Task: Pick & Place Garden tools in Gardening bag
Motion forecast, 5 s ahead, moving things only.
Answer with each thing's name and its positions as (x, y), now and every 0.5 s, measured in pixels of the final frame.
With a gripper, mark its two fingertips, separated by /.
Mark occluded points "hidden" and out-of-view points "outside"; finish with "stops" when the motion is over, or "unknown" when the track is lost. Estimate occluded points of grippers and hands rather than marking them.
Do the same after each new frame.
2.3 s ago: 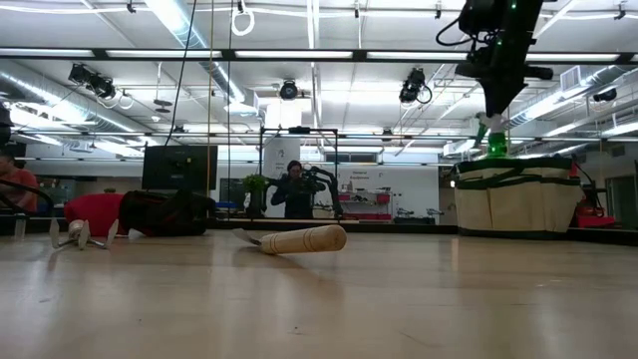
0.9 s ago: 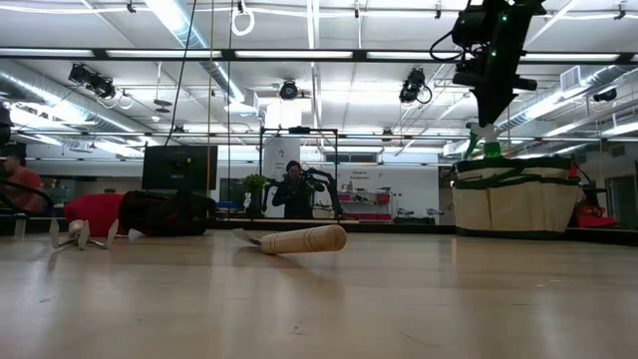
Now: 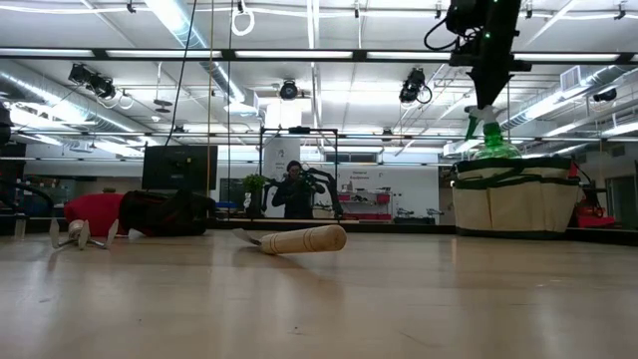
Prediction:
green spray bottle: (494, 158) (491, 173) (483, 175) hidden hidden hidden hidden hidden hidden hidden hidden
robot's right gripper: (482, 107)/(485, 107) (474, 126)/(477, 126) (465, 129)/(468, 128) (462, 128)/(466, 128) (458, 128)/(470, 127) (441, 86)/(454, 90) (428, 14)/(436, 24) outside/(430, 9) (414, 4)/(425, 14) outside outside

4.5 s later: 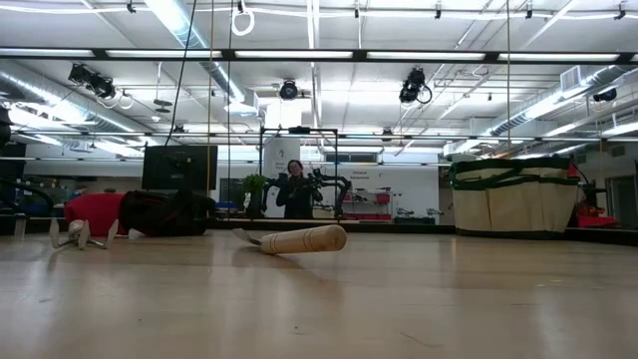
robot's left gripper: outside outside outside outside outside outside outside (207, 7)/outside (180, 61)/(161, 43) (136, 119)/(105, 108) (117, 157)/(81, 149)

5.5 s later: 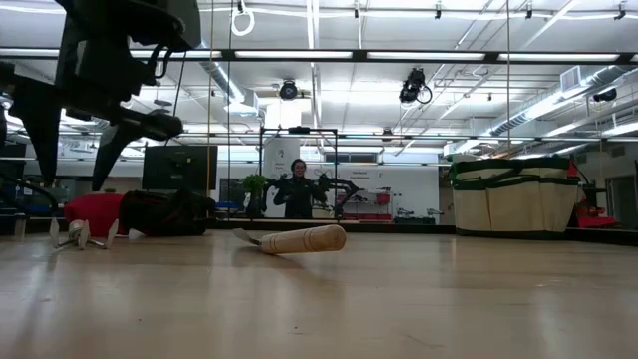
hand rake with wooden handle: (82, 233) (82, 233) (82, 233) (84, 234) (86, 234) (84, 234) (81, 233) (78, 233) (117, 199) (178, 148) (264, 70)
robot's left gripper: (96, 188)/(52, 183) (115, 190)/(74, 189) (100, 212)/(57, 212) (90, 232)/(46, 233) (93, 232)/(50, 234) (90, 232)/(52, 234) (82, 232)/(61, 234) (76, 233)/(58, 234) (96, 217)/(79, 217) (171, 157)/(158, 158) (251, 84)/(245, 83)

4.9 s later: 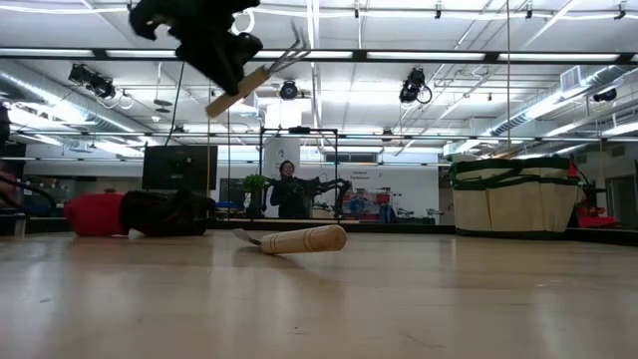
hand rake with wooden handle: (258, 76) (286, 45) (305, 16) (316, 3) (319, 1) (321, 0) hidden hidden hidden hidden hidden
robot's left gripper: (242, 94)/(235, 93) (272, 62)/(269, 59) (307, 16)/(307, 11) outside outside outside outside outside outside outside outside

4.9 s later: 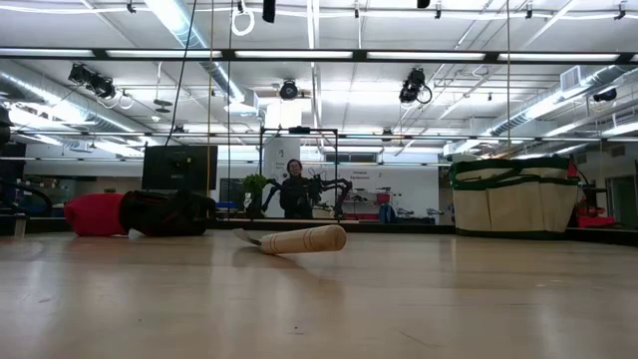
hand rake with wooden handle: hidden hidden (344, 0) (350, 1) (358, 3) (359, 1) stops
robot's right gripper: outside outside outside outside outside (354, 0)/outside outside outside stops

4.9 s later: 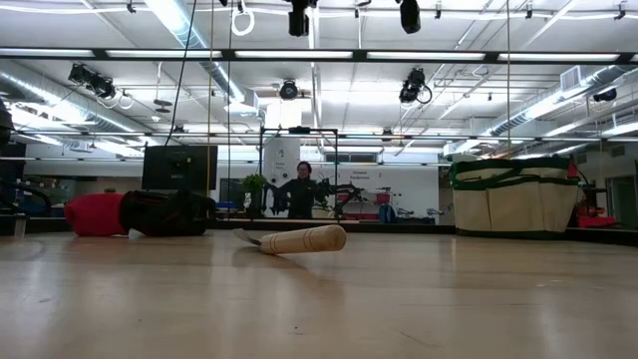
hand rake with wooden handle: (363, 1) hidden hidden hidden (365, 3) (361, 3) (357, 1) hidden (421, 1) (445, 3) (482, 5)

